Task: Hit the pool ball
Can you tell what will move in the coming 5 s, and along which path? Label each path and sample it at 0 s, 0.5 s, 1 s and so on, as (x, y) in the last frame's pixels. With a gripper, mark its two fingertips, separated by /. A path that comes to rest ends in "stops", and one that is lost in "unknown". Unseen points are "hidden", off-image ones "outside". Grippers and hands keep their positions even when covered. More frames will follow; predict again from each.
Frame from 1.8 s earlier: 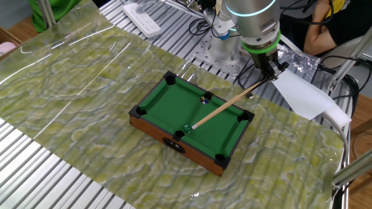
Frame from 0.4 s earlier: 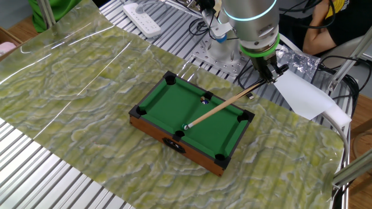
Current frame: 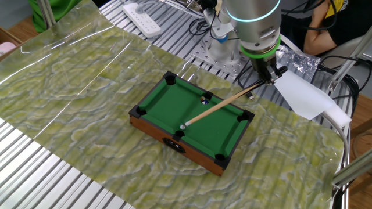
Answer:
wooden pool cue: (236, 96) (232, 98) (233, 95) (234, 90) (236, 87) (237, 85) (235, 90) (234, 97) (233, 103) (230, 109) (228, 111)
green pool ball: (183, 128) (179, 134) stops
gripper: (268, 83)/(266, 79) (265, 84)/(263, 80) (267, 80)/(265, 76) (269, 75)/(266, 71) (270, 68)/(267, 64) (269, 67)/(266, 63) (267, 73)/(263, 70) (265, 78)/(261, 75) (264, 83)/(259, 80) (260, 86)/(256, 83) (257, 90)/(253, 87)

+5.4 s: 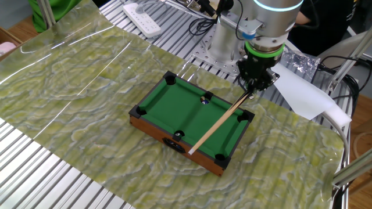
wooden pool cue: (228, 114) (229, 113) (230, 113) (227, 116) (225, 117) (223, 121) (220, 128) stops
gripper: (256, 91)/(252, 88) (256, 92)/(251, 89) (253, 96)/(249, 93) (251, 97)/(247, 94) (249, 100)/(245, 97) (249, 101)/(245, 98) (248, 100)/(244, 97) (249, 101)/(244, 97) (251, 98)/(246, 94) (254, 87)/(254, 87) (251, 80)/(251, 80)

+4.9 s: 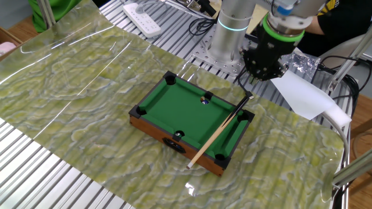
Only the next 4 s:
gripper: (253, 81)/(253, 81) (240, 76)/(240, 76) (220, 68)/(220, 68) (209, 64)/(209, 64) (201, 59)/(201, 59) (204, 59)/(204, 59) stops

